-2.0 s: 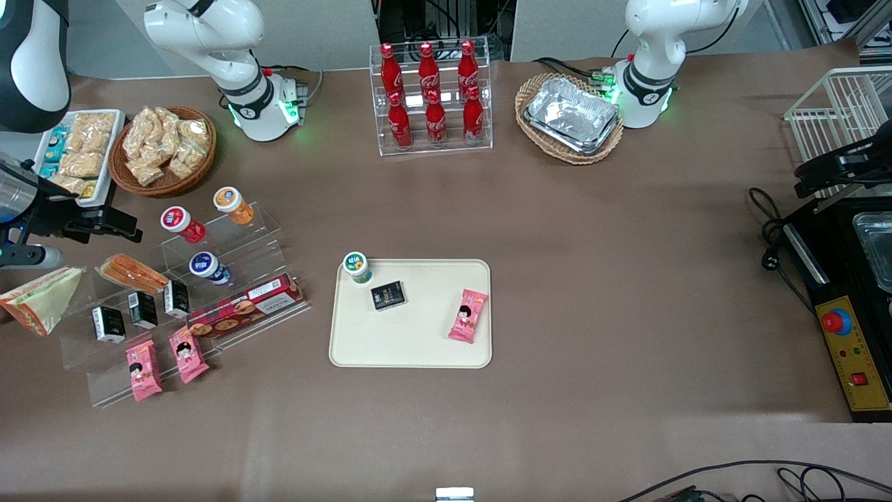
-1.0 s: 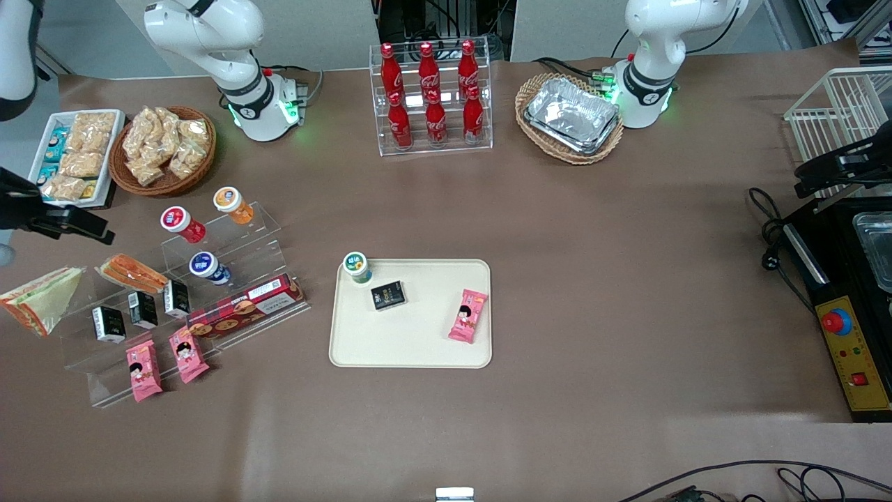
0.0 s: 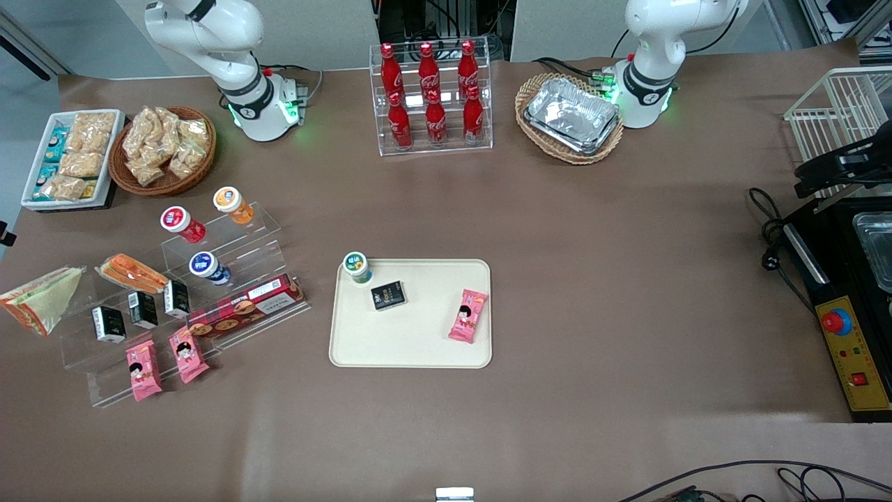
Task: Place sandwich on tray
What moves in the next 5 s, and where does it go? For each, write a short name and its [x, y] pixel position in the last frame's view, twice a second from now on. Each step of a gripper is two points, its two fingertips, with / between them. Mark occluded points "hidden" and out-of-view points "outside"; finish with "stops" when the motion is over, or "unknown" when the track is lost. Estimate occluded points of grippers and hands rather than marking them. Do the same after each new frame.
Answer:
wrapped triangular sandwich: [43, 298] [43, 298] [43, 298] [43, 298] [43, 299] [40, 300] [36, 298] [13, 287] [37, 280] [150, 275] [267, 292]
gripper: outside/[16, 242] outside/[26, 262] outside/[38, 273] [6, 281]/[53, 282] [12, 284]/[56, 284] [28, 287]/[53, 287] [36, 288]/[44, 288] [10, 274]/[16, 274] [27, 263]/[32, 264] [152, 265]/[156, 268] [280, 282]/[283, 286]

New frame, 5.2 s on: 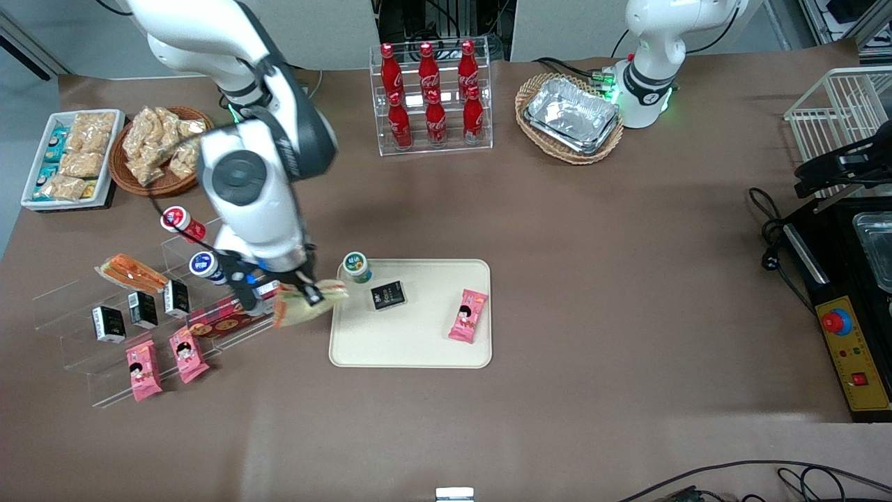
wrapped triangular sandwich: [305, 301] [352, 330] [377, 348] [398, 349] stops
gripper: [310, 292]/[312, 296] [359, 320]/[361, 324] [385, 343]/[386, 347] [403, 342]/[404, 346] [409, 339]/[410, 343] [400, 333]/[404, 358] [383, 314]/[390, 352] [275, 297]/[299, 332] [151, 297]/[192, 310] [73, 282]/[118, 285] [64, 245]/[110, 247]

